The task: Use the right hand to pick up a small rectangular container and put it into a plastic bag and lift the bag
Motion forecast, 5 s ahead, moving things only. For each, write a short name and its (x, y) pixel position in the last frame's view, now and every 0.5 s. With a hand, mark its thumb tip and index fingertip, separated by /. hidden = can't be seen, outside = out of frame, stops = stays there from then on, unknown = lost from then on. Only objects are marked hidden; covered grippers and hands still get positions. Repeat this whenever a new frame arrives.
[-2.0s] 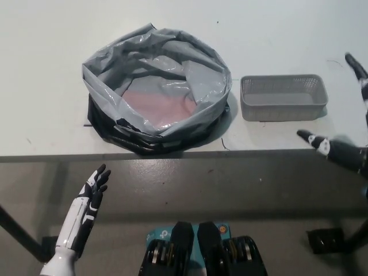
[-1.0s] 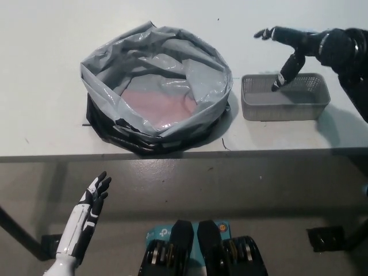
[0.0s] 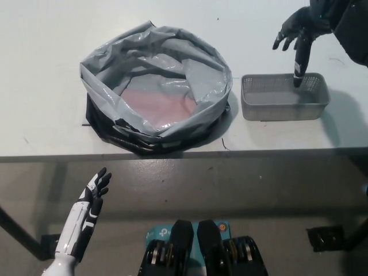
small grey rectangular basket: (285, 97) (285, 97) (285, 97) (285, 97) (285, 97) (285, 97) (285, 97) (285, 98) (286, 102) (284, 101) (276, 87)
left robot hand: (99, 199)/(105, 168) (101, 199)/(106, 168) (102, 198)/(108, 167) (102, 198)/(108, 167) (102, 198)/(108, 167) (102, 198)/(108, 167) (102, 197)/(108, 166) (101, 196)/(108, 165) (102, 195)/(108, 162) (105, 192)/(110, 159) (105, 192)/(110, 159)
right robot hand: (297, 86)/(274, 48) (303, 112)/(281, 78) (289, 128)/(265, 97) (283, 105)/(257, 71) (282, 86)/(257, 46) (292, 101)/(270, 64) (287, 108)/(270, 70) (282, 111)/(266, 70) (278, 125)/(266, 79) (273, 120)/(268, 79) (256, 96)/(273, 60)

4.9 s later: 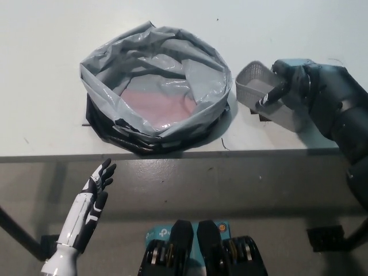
small grey rectangular basket: (276, 97) (274, 28) hidden (144, 1) (135, 31) (151, 72) (166, 94) (169, 98) stops
grey and black plastic bag: (156, 90) (156, 90) (156, 90) (156, 90) (156, 90) (157, 90) (171, 86) (174, 86) stops
left robot hand: (105, 193)/(110, 159) (105, 190)/(111, 156) (108, 191)/(112, 157) (112, 192)/(114, 157) (113, 191)/(114, 156) (113, 186)/(115, 152) (113, 184)/(116, 149) (114, 182)/(116, 147) (114, 181)/(116, 146) (114, 182)/(117, 147) (115, 186)/(117, 151)
right robot hand: (257, 106)/(273, 70) (251, 38)/(277, 2) outside outside (110, 44)/(138, 1) (129, 80)/(152, 35) (146, 92)/(165, 46) (124, 53)/(150, 12) (136, 19)/(167, 1) (203, 70)/(212, 23) (214, 85)/(234, 44)

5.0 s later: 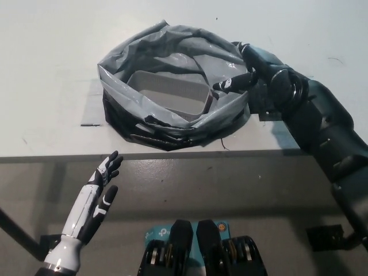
small grey rectangular basket: (169, 98) (171, 97) (176, 93) hidden hidden hidden hidden hidden hidden hidden hidden
grey and black plastic bag: (174, 87) (175, 84) (176, 76) (176, 60) (172, 23) hidden (112, 33) (118, 67) (122, 73) (135, 59) (135, 59)
left robot hand: (115, 186)/(117, 151) (117, 185)/(118, 150) (117, 184)/(118, 149) (116, 184)/(118, 150) (116, 184)/(118, 152) (117, 184)/(118, 151) (120, 182)/(121, 149) (125, 180)/(123, 147) (127, 180)/(124, 147) (129, 182)/(131, 147) (129, 182)/(131, 147)
right robot hand: (213, 87)/(233, 44) (227, 66)/(240, 43) (232, 37)/(242, 27) (233, 10)/(244, 6) outside outside (181, 0)/(193, 0) (177, 9)/(186, 9) (171, 6)/(185, 2) outside outside

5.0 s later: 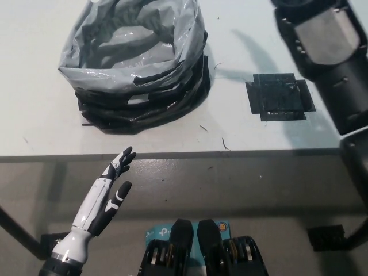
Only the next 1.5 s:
left robot hand: (129, 182)/(131, 147) (128, 178)/(132, 145) (126, 174)/(130, 143) (123, 178)/(127, 147)
right robot hand: outside (250, 0)/(282, 0) (237, 118)/(281, 76) (239, 185)/(277, 122)

